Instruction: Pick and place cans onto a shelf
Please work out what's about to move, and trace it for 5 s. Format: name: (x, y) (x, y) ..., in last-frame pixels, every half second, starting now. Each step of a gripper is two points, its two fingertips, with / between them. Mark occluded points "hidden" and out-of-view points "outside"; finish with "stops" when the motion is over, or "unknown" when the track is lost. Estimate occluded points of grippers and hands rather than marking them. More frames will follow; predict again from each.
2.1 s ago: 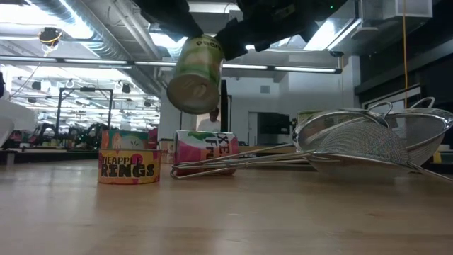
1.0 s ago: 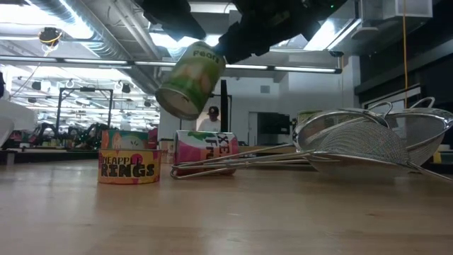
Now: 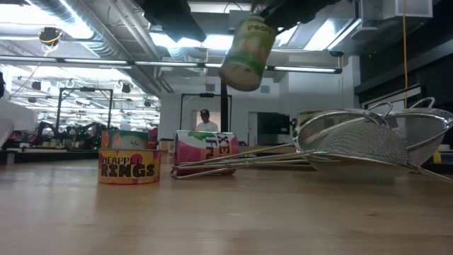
green pears can: (248, 54) (271, 52) (278, 94) (277, 125) (280, 127) stops
robot's right gripper: (267, 24)/(266, 24) (285, 28)/(285, 28) (284, 75)/(284, 75) (281, 106)/(281, 106) (279, 108)/(279, 108) (284, 111)/(284, 111) (284, 111)/(283, 110) (284, 111)/(283, 110) (283, 110)/(282, 110) (284, 111)/(281, 110) (285, 104)/(281, 104)

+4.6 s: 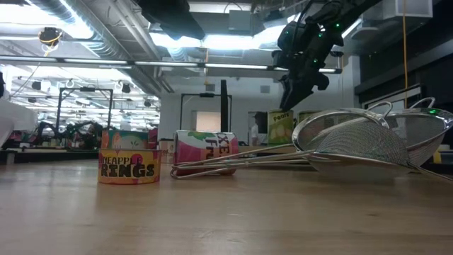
robot's left gripper: (203, 35)/(203, 35) (202, 33)/(202, 33) outside outside outside outside outside outside outside outside outside
robot's right gripper: (285, 111)/(281, 110) (284, 98)/(281, 97) (283, 62)/(278, 64) (287, 39)/(278, 42) (292, 30)/(281, 34) stops

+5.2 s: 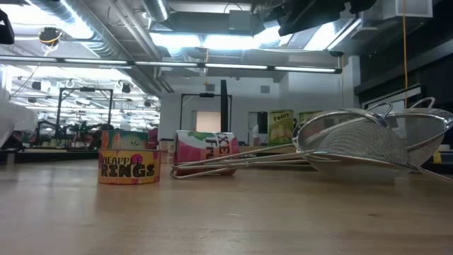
pale blue peaches can: hidden hidden hidden hidden hidden hidden hidden (64, 102) (141, 80) (218, 59) (240, 48)
short yellow pineapple rings can: (129, 166) (129, 166) (129, 166) (129, 166) (129, 166) (129, 166) (129, 166) (131, 166) (137, 166) (143, 166) (144, 166)
robot's left gripper: outside outside outside outside outside outside outside (66, 51)/(66, 51) (114, 15)/(114, 15) (199, 6)/(199, 6) (241, 15)/(241, 15)
robot's right gripper: (292, 31)/(281, 35) (292, 31)/(281, 35) (292, 31)/(281, 35) (293, 31)/(281, 35) (292, 31)/(281, 35) (292, 31)/(281, 35) (291, 30)/(280, 34) (284, 25)/(274, 28) (284, 24)/(273, 28) (285, 25)/(275, 28) (302, 24)/(295, 25)

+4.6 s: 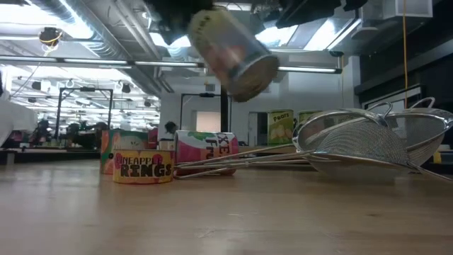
pale blue peaches can: (233, 55) (242, 47) (251, 39) (258, 52) (258, 94) (254, 118) (251, 117) (247, 116) (248, 127) (253, 126) (253, 126)
robot's left gripper: (212, 7)/(212, 7) (243, 16)/(243, 16) outside (262, 18)/(262, 18) (264, 74)/(264, 74) (261, 94)/(261, 94) (257, 92)/(257, 92) (254, 94)/(254, 94) (257, 106)/(257, 106) (260, 104)/(260, 104) (259, 103)/(262, 104)
robot's right gripper: (286, 26)/(277, 28) (303, 25)/(297, 26) (307, 40)/(303, 40) (309, 48)/(306, 48) (322, 47)/(316, 50) (324, 41)/(317, 45) stops

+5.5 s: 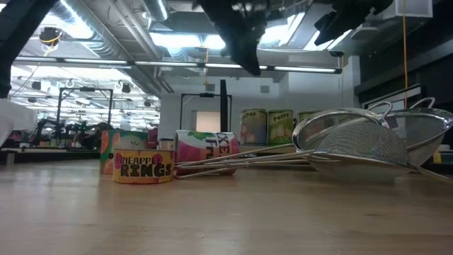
robot's left gripper: (257, 72)/(259, 72) (211, 38)/(211, 37) (183, 48)/(182, 47) (173, 72)/(172, 71) stops
robot's right gripper: (323, 40)/(316, 44) (324, 39)/(317, 44) (298, 30)/(295, 36) (258, 50)/(257, 55) (245, 75)/(246, 79) (245, 98)/(247, 100) (245, 109)/(247, 110) stops

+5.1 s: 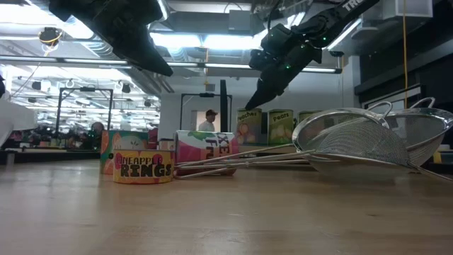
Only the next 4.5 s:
robot's right gripper: (248, 110)/(248, 110) (248, 109)/(248, 110) (248, 108)/(248, 109) (259, 59)/(259, 61) (274, 26)/(270, 34) (266, 57)/(265, 67) (253, 102)/(252, 110) (250, 119)/(248, 127) (246, 126)/(245, 134) (241, 128)/(240, 135)

